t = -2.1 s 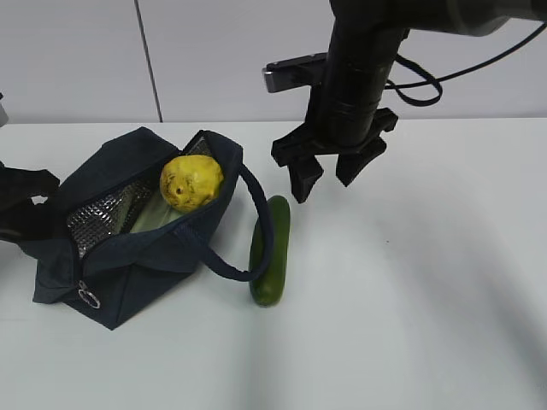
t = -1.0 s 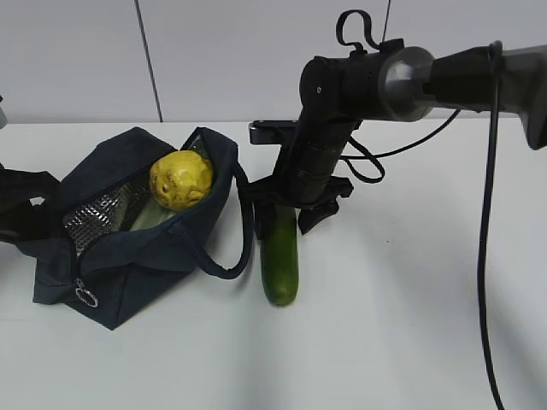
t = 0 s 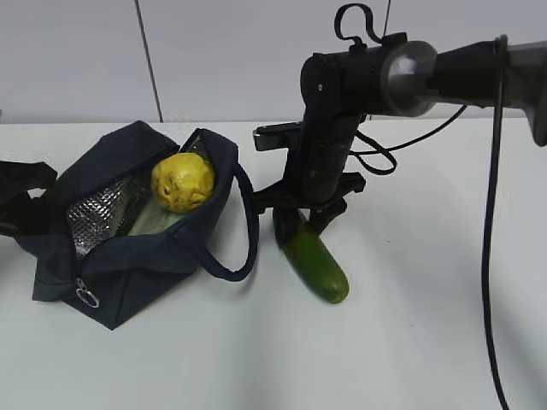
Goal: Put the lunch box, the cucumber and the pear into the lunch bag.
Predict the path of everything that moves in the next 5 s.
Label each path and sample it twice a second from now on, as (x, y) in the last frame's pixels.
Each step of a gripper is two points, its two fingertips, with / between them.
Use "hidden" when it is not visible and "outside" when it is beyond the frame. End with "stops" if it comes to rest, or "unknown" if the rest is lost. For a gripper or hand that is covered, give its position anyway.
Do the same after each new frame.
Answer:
green cucumber: (310, 255) (299, 200) (264, 157) (184, 154) (113, 187) (108, 189) (117, 178) (119, 175) (120, 173) (119, 178) (115, 197)
yellow pear: (183, 183) (190, 187) (194, 191) (196, 193) (203, 197) (204, 197) (206, 199) (208, 200) stops
pale green lunch box: (156, 222) (160, 224) (162, 225) (164, 225) stops
robot's left gripper: (44, 231)/(44, 231) (48, 217)/(48, 217) (49, 217)/(49, 217) (54, 215)/(54, 215) (55, 214)/(55, 214) (55, 216)/(55, 216) (55, 216)/(55, 216) (55, 216)/(55, 216) (57, 215)/(57, 215) (59, 211)/(59, 211) (59, 210)/(59, 210)
robot's right gripper: (283, 237)/(307, 231) (298, 184)/(324, 176) (239, 135)/(266, 138) (155, 107)/(187, 116) (92, 155)/(127, 160) (93, 149)/(127, 155) (104, 135)/(136, 142) (116, 124)/(149, 133) (104, 117)/(139, 134) (151, 128)/(180, 147) (134, 146)/(163, 164)

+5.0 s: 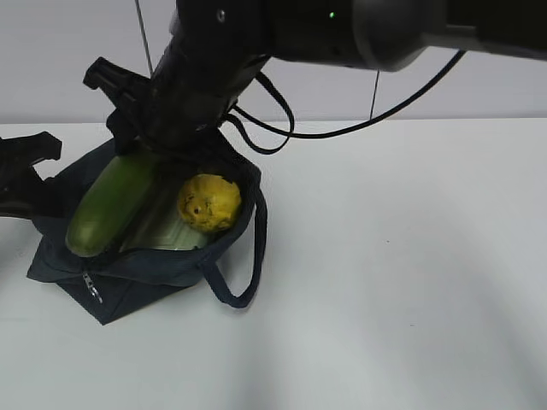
green cucumber: (115, 198) (116, 205) (119, 224) (126, 233) (134, 230) (134, 230) (134, 230) (134, 230) (138, 226) (149, 220) (148, 220)
yellow pear: (209, 203) (210, 203) (212, 205) (213, 207) (213, 208) (213, 208) (213, 208) (213, 210) (217, 215) (222, 221) (219, 222)
pale green lunch box: (168, 225) (168, 225) (169, 227) (171, 230) (172, 231) (172, 231) (172, 231) (172, 231) (174, 234) stops
robot's right gripper: (131, 147)/(160, 165) (121, 150)/(159, 173) (122, 137)/(166, 159) (174, 123)/(234, 130) (194, 164)/(255, 164) (221, 199)/(266, 194) (213, 219)/(244, 217) (213, 241)/(242, 239) (207, 259)/(236, 258) (225, 268)/(246, 268) (202, 253)/(221, 255)

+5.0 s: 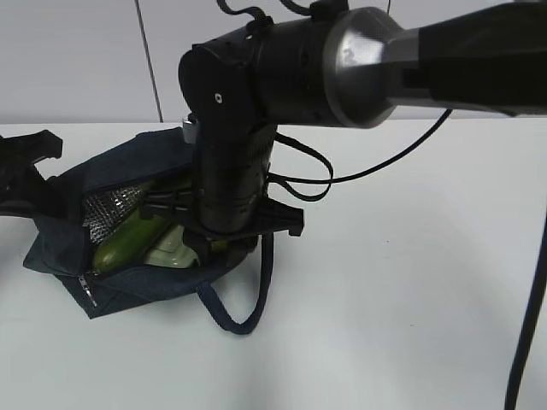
robot's right gripper: (204, 254)/(223, 256) (207, 258)/(225, 258) (231, 186)/(251, 184) (304, 114)/(323, 105) (365, 54)/(386, 46) (396, 101)/(418, 99) (339, 186)/(358, 186) (330, 221)/(348, 221) (273, 231)/(290, 233) (262, 240)/(269, 241) (242, 234)/(268, 241)

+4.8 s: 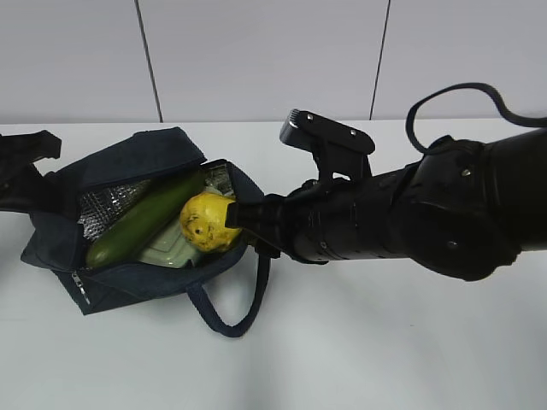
dark blue lunch bag: (143, 221) (143, 221) (143, 221) (142, 221) (142, 221) (190, 219) (238, 216) (275, 215) (307, 214) (315, 233) (322, 245)
yellow pear: (211, 222) (211, 222) (210, 217) (209, 213) (209, 211) (228, 207) (248, 204) (270, 203) (293, 205) (296, 221) hidden
pale green lunch box: (174, 234) (174, 234) (174, 234) (175, 235) (176, 235) (224, 228) (271, 220) (302, 220) (324, 223) (326, 244) (335, 254)
robot's left gripper: (58, 204)/(58, 204) (58, 205)/(58, 205) (58, 205)/(58, 205) (58, 206)/(58, 205) (59, 205)/(59, 205) (81, 192)/(82, 192) (154, 187)/(154, 187) (243, 198)/(243, 197) (265, 201)/(266, 201) (271, 211)/(272, 210) (255, 228)/(272, 219)
robot's right gripper: (246, 232)/(270, 235) (233, 232)/(258, 242) (228, 235)/(248, 244) (224, 243)/(240, 252) (228, 246)/(229, 246) (240, 229)/(241, 230) (309, 195)/(310, 195) (362, 142)/(363, 142) (377, 138)/(378, 137) (367, 146)/(372, 144) (346, 140)/(366, 132)

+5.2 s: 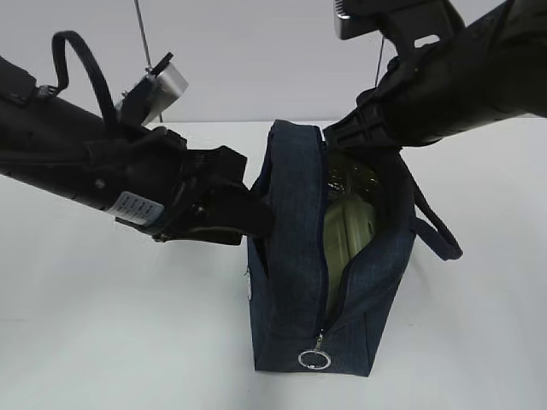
robot's left gripper: (249, 233)/(268, 226) (215, 208)/(234, 206) (183, 252)/(202, 256) (159, 232)/(177, 236) (156, 232)/(173, 239) (156, 196)/(174, 203) (155, 224)/(171, 236) (189, 246)/(203, 261) (231, 285)/(250, 309) (256, 264)/(278, 286) (270, 253)/(294, 272)
robot's right gripper: (355, 135)/(376, 126) (419, 82)/(445, 71) (515, 61)/(543, 46) outside (524, 294)/(543, 277) (480, 280)/(499, 268) (455, 298)/(474, 288) (407, 338)/(429, 313) (343, 395)/(365, 364) outside/(374, 389) outside/(377, 389)

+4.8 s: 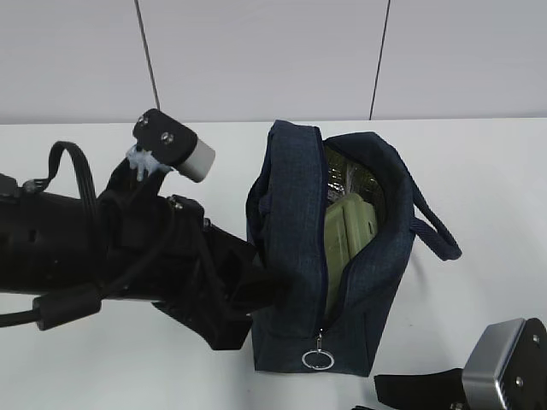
dark blue lunch bag: (325, 249) (326, 247) (328, 246) (330, 244) (332, 242) stops
robot's left gripper: (261, 263)/(285, 284) (283, 260)/(296, 270) (288, 260)/(289, 260) (288, 256)/(288, 257) (288, 256)/(288, 256) (288, 255)/(288, 256) (289, 253)/(289, 253) (289, 253)/(289, 253) (289, 253)/(289, 253) (287, 252)/(287, 252) (284, 249)/(284, 249)
robot's right gripper: outside/(377, 390) outside/(377, 387) (354, 405)/(373, 377) (339, 395)/(357, 369) (334, 374)/(353, 349) (316, 366)/(334, 340) (311, 386)/(327, 360) (308, 376)/(321, 356) (309, 373)/(319, 356) (311, 366)/(321, 352) (311, 366)/(322, 352)

